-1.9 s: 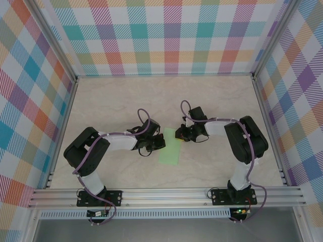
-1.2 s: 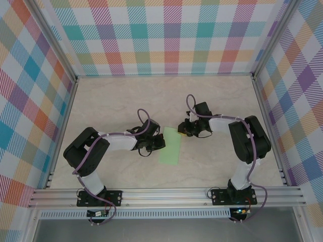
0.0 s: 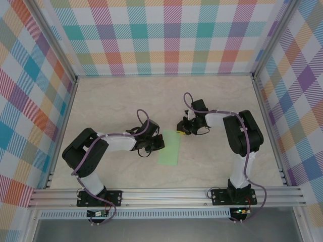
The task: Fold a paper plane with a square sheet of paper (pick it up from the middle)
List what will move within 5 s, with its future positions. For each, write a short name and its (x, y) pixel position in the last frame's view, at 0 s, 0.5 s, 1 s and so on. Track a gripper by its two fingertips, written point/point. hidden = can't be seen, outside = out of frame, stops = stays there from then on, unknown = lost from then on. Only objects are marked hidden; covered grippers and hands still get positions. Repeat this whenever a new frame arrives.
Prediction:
robot's left gripper: (163, 146)/(163, 146) (163, 146)/(163, 146) (163, 146)/(163, 146) (163, 146)/(163, 146) (163, 146)/(163, 146) (163, 147)/(163, 147) (155, 142)/(159, 140) (154, 146)/(158, 144) (154, 148)/(159, 145) (155, 149)/(160, 147) (154, 151)/(159, 148)
robot's right gripper: (176, 131)/(178, 132) (176, 127)/(178, 128) (178, 130)/(179, 131) (175, 147)/(177, 148) (170, 161)/(172, 162) (177, 159)/(181, 160) (177, 150)/(186, 152) (170, 151)/(178, 154) (170, 151)/(177, 154) (170, 151)/(178, 154) (168, 146)/(177, 149)

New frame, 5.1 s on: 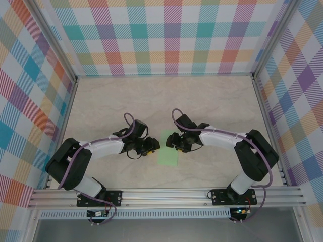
robot's left gripper: (154, 151)/(159, 148) (154, 151)/(159, 148) (153, 157)/(159, 153) (154, 159)/(159, 155) (155, 159)/(160, 156) (156, 160)/(160, 156) (156, 160)/(160, 157) (157, 161)/(161, 158) (157, 161)/(161, 159) (157, 160)/(161, 158) (155, 158)/(159, 156)

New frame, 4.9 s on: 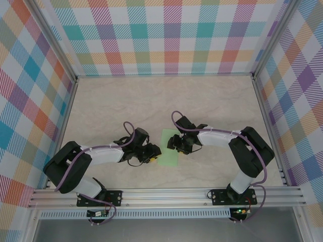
robot's left gripper: (157, 157)/(161, 154) (156, 160)/(161, 157) (157, 161)/(161, 158) (158, 161)/(162, 158) (160, 157)/(164, 155) (162, 153)/(163, 152) (164, 149)/(164, 149) (164, 150)/(164, 149) (164, 150)/(164, 149) (164, 150)/(164, 149) (155, 151)/(162, 147)
robot's right gripper: (170, 148)/(178, 151) (170, 148)/(178, 151) (170, 148)/(178, 151) (170, 148)/(178, 151) (170, 148)/(178, 151) (170, 148)/(178, 151) (167, 152)/(175, 152) (158, 158)/(168, 154) (160, 159)/(167, 156) (164, 156)/(165, 155) (168, 155)/(168, 155)

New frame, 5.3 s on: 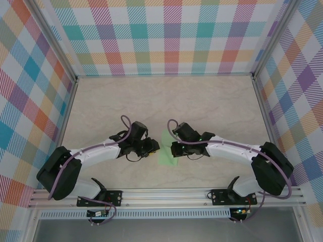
robot's left gripper: (156, 151)/(159, 149) (162, 162)/(164, 161) (157, 159)/(159, 158) (152, 156)/(154, 156) (154, 154)/(157, 154) stops

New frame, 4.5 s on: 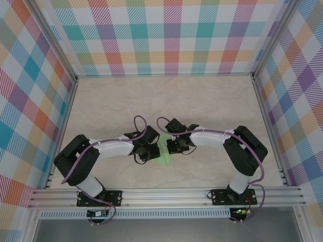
robot's left gripper: (156, 156)/(157, 156) (156, 156)/(157, 156) (156, 156)/(157, 156) (156, 156)/(157, 156) (155, 151)/(155, 151) (163, 147)/(163, 147) (164, 148)/(164, 148) stops
robot's right gripper: (171, 151)/(172, 151) (170, 150)/(171, 150) (171, 151)/(172, 151) (171, 151)/(172, 151) (171, 151)/(172, 151) (171, 151)/(172, 151) (171, 151)/(172, 151) (169, 151)/(172, 150) (168, 149)/(170, 150) (161, 158)/(162, 158) (162, 157)/(163, 158)

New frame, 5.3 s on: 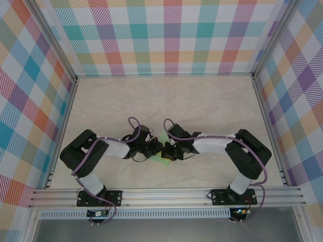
robot's right gripper: (162, 157)/(164, 157) (163, 158)/(164, 159) (162, 158)/(164, 158) (164, 161)/(165, 161) (161, 159)/(162, 160) (163, 163)/(164, 163) (164, 164)/(165, 164) (167, 166)/(168, 167) (161, 157)/(162, 158) (164, 161)/(164, 161) (164, 161)/(164, 161)

